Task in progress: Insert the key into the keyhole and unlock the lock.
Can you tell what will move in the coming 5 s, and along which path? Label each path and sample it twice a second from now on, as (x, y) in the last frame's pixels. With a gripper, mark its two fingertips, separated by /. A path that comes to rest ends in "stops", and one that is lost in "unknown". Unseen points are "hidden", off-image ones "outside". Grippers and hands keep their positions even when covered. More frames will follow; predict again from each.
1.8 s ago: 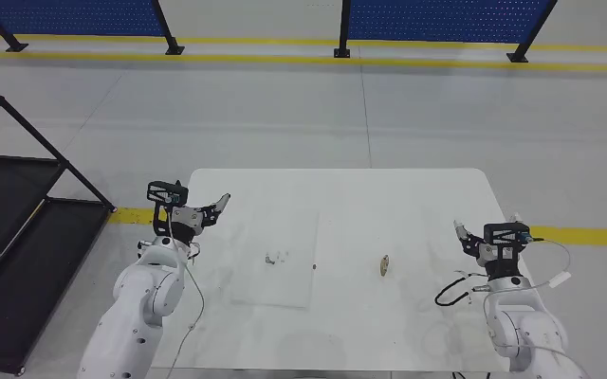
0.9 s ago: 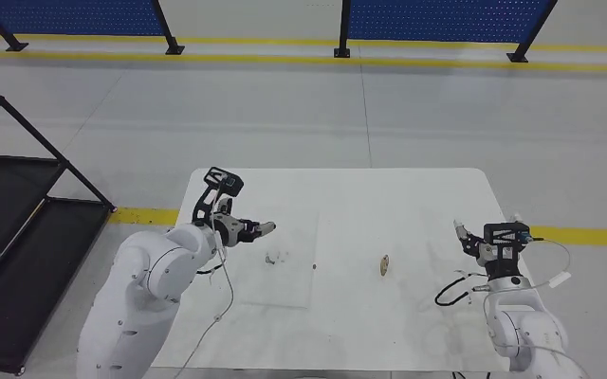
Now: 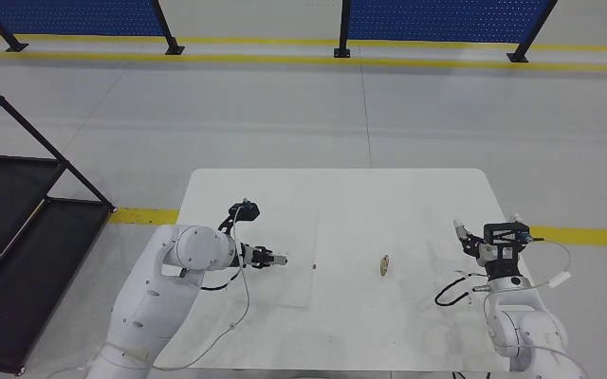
small silver key: hidden (270, 261) (270, 261) (270, 261) (271, 261) (274, 258) (273, 254) (260, 254) stops
robot's left gripper: (245, 256)/(288, 260) (252, 258)/(277, 260) (259, 259)/(274, 260) (263, 259)/(274, 260) (268, 260)/(272, 260) (273, 256)/(273, 256) (277, 255)/(278, 255) (257, 253)/(257, 253) stops
robot's right gripper: (451, 222)/(517, 219) (451, 222)/(517, 219) (451, 222)/(517, 219) (451, 222)/(517, 219) (451, 222)/(517, 219) (451, 222)/(517, 219) (451, 222)/(517, 219) (451, 222)/(517, 219) (451, 222)/(517, 219) (403, 247)/(455, 230) (373, 255)/(423, 232)

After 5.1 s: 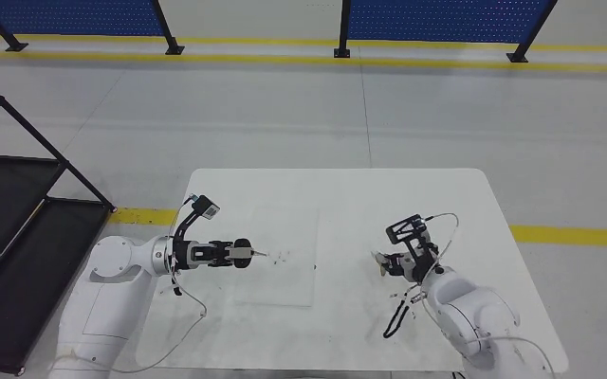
brass padlock: (384, 265) (384, 265) (384, 265) (384, 265) (384, 265) hidden hidden hidden (377, 258) (373, 257) (367, 255)
robot's right gripper: (369, 256)/(421, 233) (363, 259)/(413, 243) (363, 261)/(412, 245) (361, 267)/(410, 253) (358, 272)/(407, 258) (362, 273)/(408, 262) (363, 275)/(396, 267) (379, 269)/(380, 269) (376, 262)/(377, 262) (369, 255)/(369, 255) (366, 259)/(367, 260)

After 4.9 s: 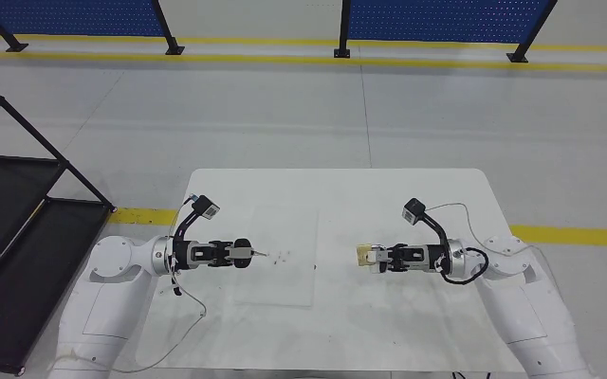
small silver key: (257, 253) (257, 253) (257, 253) (257, 253) (257, 253) (267, 257) (284, 265) (293, 267) (303, 269) (307, 268) (308, 264)
brass padlock: (368, 255) (363, 254) (347, 264) (334, 269) stops
robot's left gripper: (254, 252)/(254, 252) (254, 252)/(254, 252) (254, 252)/(254, 252) (254, 252)/(254, 252) (254, 252)/(254, 252) (269, 254)/(269, 254) (284, 261)/(284, 261) (291, 265)/(291, 265) (302, 269)/(302, 269) (305, 265)/(305, 265) (306, 262)/(306, 262)
robot's right gripper: (366, 259)/(367, 260) (361, 258)/(360, 258) (341, 275)/(340, 275) (330, 274)/(329, 274) stops

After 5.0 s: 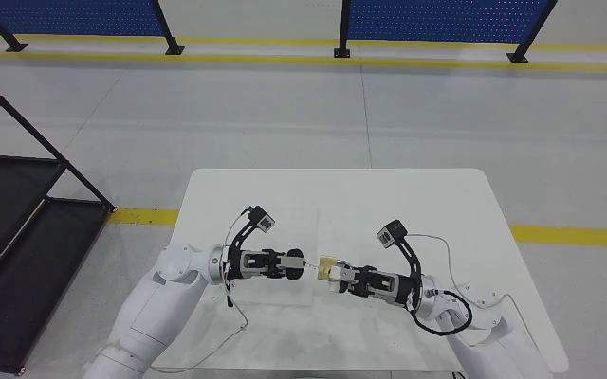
small silver key: (308, 264) (308, 265) (308, 265) (292, 256) (296, 260) (296, 264) (298, 261) (301, 258) (298, 271) (297, 276) (296, 278)
brass padlock: (330, 269) (330, 269) (330, 268) (330, 268) (333, 279) stops
robot's left gripper: (306, 262)/(306, 262) (308, 264)/(308, 264) (307, 264)/(307, 264) (290, 256)/(290, 256) (293, 260)/(293, 260) (293, 264)/(293, 265) (294, 262)/(294, 263) (299, 258)/(300, 258) (296, 275)/(296, 275) (298, 268)/(299, 268) (293, 278)/(293, 278)
robot's right gripper: (328, 274)/(328, 274) (328, 274)/(328, 274) (328, 274)/(328, 274) (328, 274)/(328, 274) (332, 289)/(332, 290) stops

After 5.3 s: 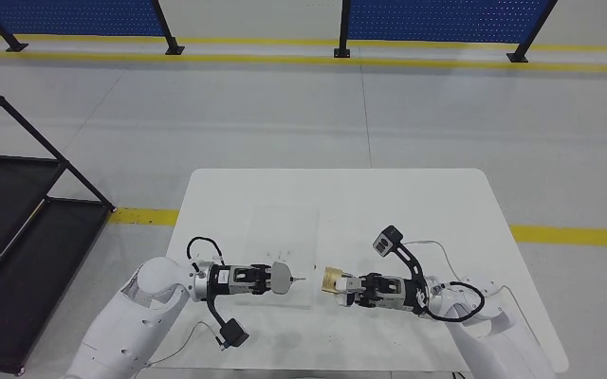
small silver key: (295, 280) (296, 284) (295, 297) (297, 294) (299, 292) (300, 291) (300, 293) (302, 291) (302, 286) (302, 281) (302, 277)
brass padlock: (335, 280) (333, 288) (329, 292) (325, 292) (324, 291) (322, 292) (322, 294) (321, 293) (321, 291) (321, 289) (322, 286)
robot's left gripper: (293, 280)/(293, 280) (294, 286)/(294, 286) (293, 298)/(293, 298) (295, 296)/(296, 296) (297, 294)/(297, 294) (297, 292)/(297, 292) (299, 295)/(299, 295) (301, 290)/(301, 290) (301, 282)/(301, 282) (300, 277)/(300, 277) (300, 274)/(300, 274)
robot's right gripper: (334, 287)/(334, 288) (332, 295)/(332, 296) (328, 298)/(328, 299) (324, 299)/(323, 300) (322, 298)/(322, 299) (322, 300)/(321, 300) (321, 301)/(320, 301) (320, 299)/(319, 299) (319, 297)/(318, 298) stops

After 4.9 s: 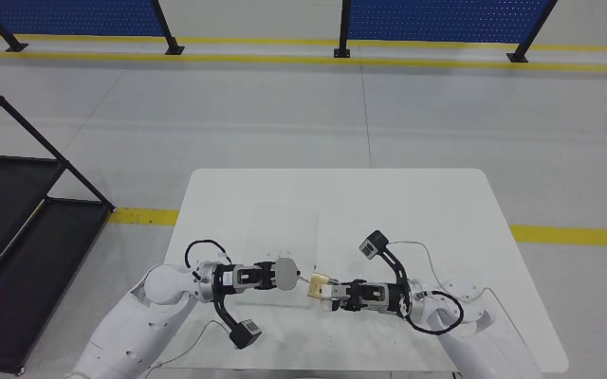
brass padlock: (322, 287) (324, 282) (326, 276) (328, 271) (325, 272) (324, 273) (324, 273) (323, 280) stops
robot's left gripper: (300, 274)/(300, 274) (299, 269)/(299, 270) (299, 269)/(299, 269) (300, 263)/(301, 263) (302, 263)/(302, 263) (303, 264)/(303, 264) (304, 265)/(304, 265) (306, 273)/(306, 273) (309, 276)/(309, 276) (311, 279)/(311, 279) (313, 280)/(313, 280)
robot's right gripper: (320, 294)/(319, 294) (325, 281)/(325, 281) (325, 281)/(325, 281) (326, 276)/(325, 276) (323, 279)/(323, 279) (322, 281)/(322, 281) (322, 280)/(322, 280) (321, 288)/(321, 288) (319, 293)/(319, 293) (317, 292)/(317, 292) (317, 287)/(317, 287)

